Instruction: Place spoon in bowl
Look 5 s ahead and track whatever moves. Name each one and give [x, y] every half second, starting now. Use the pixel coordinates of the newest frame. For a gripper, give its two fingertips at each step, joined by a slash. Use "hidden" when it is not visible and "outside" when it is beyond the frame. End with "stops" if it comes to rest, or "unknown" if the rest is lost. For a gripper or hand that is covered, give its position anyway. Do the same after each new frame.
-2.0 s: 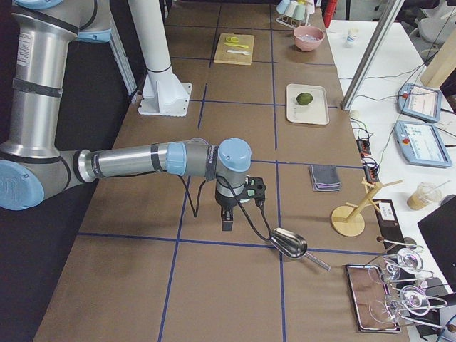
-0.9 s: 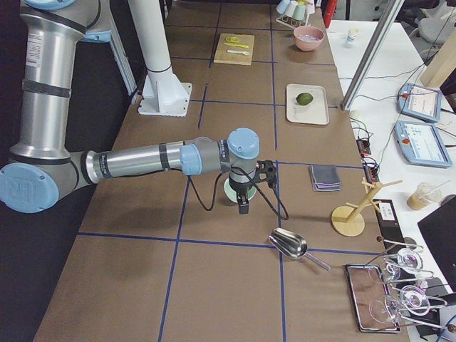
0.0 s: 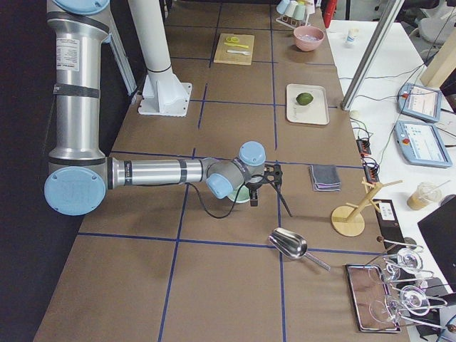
light green bowl: [240, 190] [240, 190] [246, 169] [253, 143] [260, 117] [255, 107] [248, 99] [246, 95] [246, 95] [246, 95] hidden
robot's right gripper: [253, 183]/[254, 202] [242, 190]/[242, 208] [239, 196]/[240, 203] [248, 178]/[248, 179] [258, 128]/[258, 129] [248, 102]/[248, 103] [243, 102]/[242, 102] [242, 102]/[241, 103] [250, 90]/[245, 100] [261, 100]/[259, 113] [268, 131]/[270, 146]

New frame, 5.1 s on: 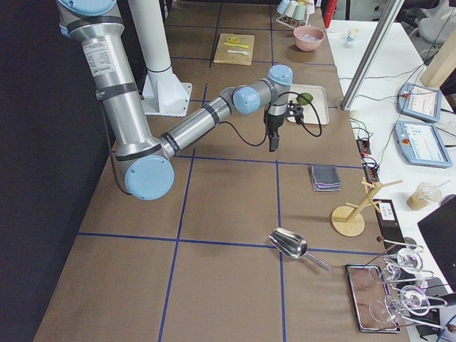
robot's left gripper: outside/[261, 2] outside/[263, 3] outside/[263, 4] [261, 13]/[258, 19] [251, 30]/[249, 36] [243, 42]/[240, 48] [240, 47]/[236, 53] [238, 50]/[235, 56] [238, 53]/[235, 57] stops
robot's right gripper: [268, 137]/[271, 153] [260, 180]/[267, 200] [236, 215]/[242, 239] [237, 212]/[240, 237] stops

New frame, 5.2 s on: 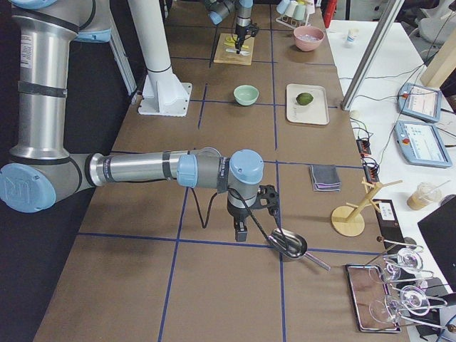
white spoon: [239, 52] [244, 59] [243, 70] [242, 81] [241, 89] [241, 91] stops
robot's left gripper: [237, 56]/[236, 57] [242, 62]/[241, 63] [239, 81]/[239, 82] [238, 90]/[238, 91] [240, 92]/[239, 94] [240, 93]/[240, 96] [244, 87]/[242, 95] [250, 73]/[247, 80] [260, 48]/[254, 55] [264, 22]/[258, 28] [257, 7]/[253, 13]

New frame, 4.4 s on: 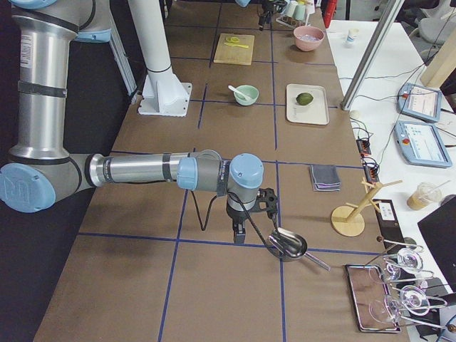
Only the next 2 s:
robot's left gripper: [264, 28]/[258, 35] [259, 10]/[254, 16] outside/[253, 6] outside/[248, 1] outside/[247, 1]

